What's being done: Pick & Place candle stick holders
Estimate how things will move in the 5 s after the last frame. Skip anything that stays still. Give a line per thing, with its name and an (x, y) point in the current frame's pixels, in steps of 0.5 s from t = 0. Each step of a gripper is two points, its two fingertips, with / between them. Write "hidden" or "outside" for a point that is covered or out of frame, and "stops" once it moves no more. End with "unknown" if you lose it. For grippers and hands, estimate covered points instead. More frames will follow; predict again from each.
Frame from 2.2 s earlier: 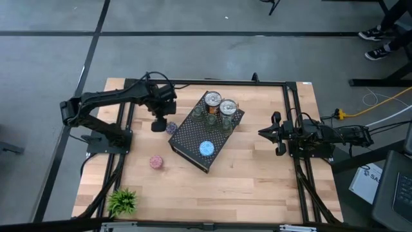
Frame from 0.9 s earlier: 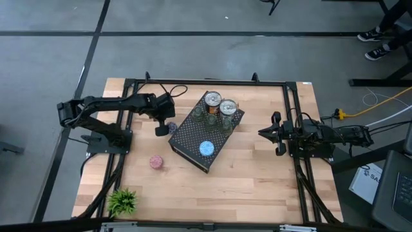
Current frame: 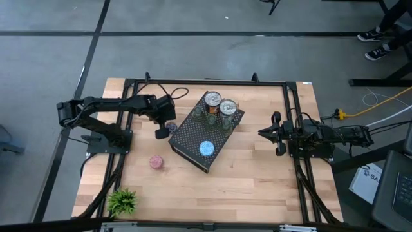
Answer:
purple candle holder: (171, 128) (171, 128) (171, 128) (171, 128) (171, 128) (171, 128) (171, 128) (168, 125) (166, 121) (167, 116) (171, 113)
robot's left gripper: (170, 118)/(171, 133) (171, 119)/(170, 133) (171, 121)/(169, 135) (175, 120)/(173, 135) (174, 122)/(172, 136) (174, 123)/(172, 134) (173, 123)/(172, 134) (169, 120)/(168, 132) (167, 117)/(167, 129) (168, 109)/(169, 121) (172, 105)/(173, 117)

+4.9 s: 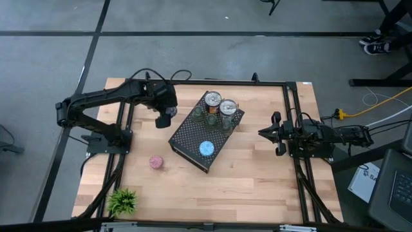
purple candle holder: (171, 111) (174, 119) (177, 127) (180, 135) (185, 137) stops
robot's left gripper: (171, 104)/(172, 117) (174, 110)/(174, 123) (179, 117)/(177, 130) (185, 129)/(180, 143) (187, 130)/(184, 144) (187, 131)/(185, 145) (187, 131)/(185, 147) (184, 126)/(181, 142) (180, 124)/(178, 136) (178, 129)/(178, 132) (179, 131)/(179, 131)

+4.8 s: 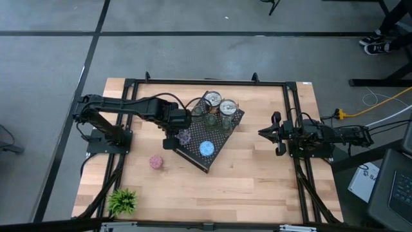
purple candle holder: (184, 137) (187, 139) (191, 141) stops
robot's left gripper: (178, 130)/(178, 130) (182, 134)/(182, 134) (187, 136)/(187, 136) (183, 139)/(183, 139) (188, 140)/(188, 140) (188, 139)/(188, 139) (180, 138)/(180, 138) (173, 151)/(173, 151) (162, 159)/(162, 159) (155, 157)/(154, 165) (161, 153)/(158, 168)

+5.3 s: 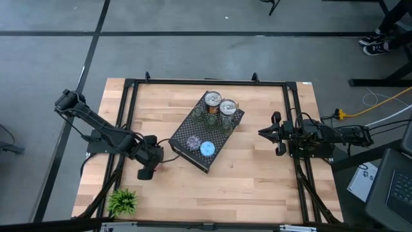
pink candle holder: (156, 162) (156, 162) (156, 162) (156, 162) (156, 162) hidden hidden hidden hidden hidden (166, 148)
robot's left gripper: (159, 154)/(156, 171) (158, 153)/(155, 170) (158, 154)/(155, 170) (160, 153)/(157, 170) (161, 155)/(157, 171) (160, 156)/(157, 170) (160, 157)/(157, 170) (160, 159)/(158, 171) (158, 161)/(156, 174) (160, 155)/(159, 168) (167, 141)/(167, 155)

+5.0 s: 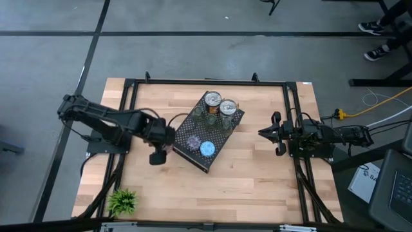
pink candle holder: (166, 148) (173, 137) (177, 137) (181, 137) (183, 136) stops
robot's left gripper: (167, 141)/(167, 155) (172, 130)/(173, 143) (181, 128)/(179, 142) (183, 130)/(181, 143) (185, 130)/(183, 143) (186, 127)/(183, 142) (183, 125)/(180, 141) (174, 119)/(172, 135) (168, 120)/(167, 132) (159, 129)/(158, 133) (162, 137)/(162, 138)

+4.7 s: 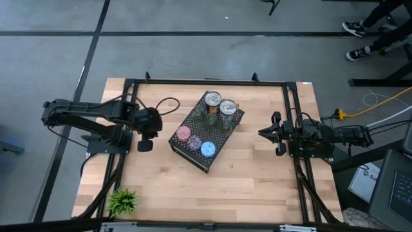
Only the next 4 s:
robot's left gripper: (159, 134)/(159, 136) (165, 137)/(165, 137) stops

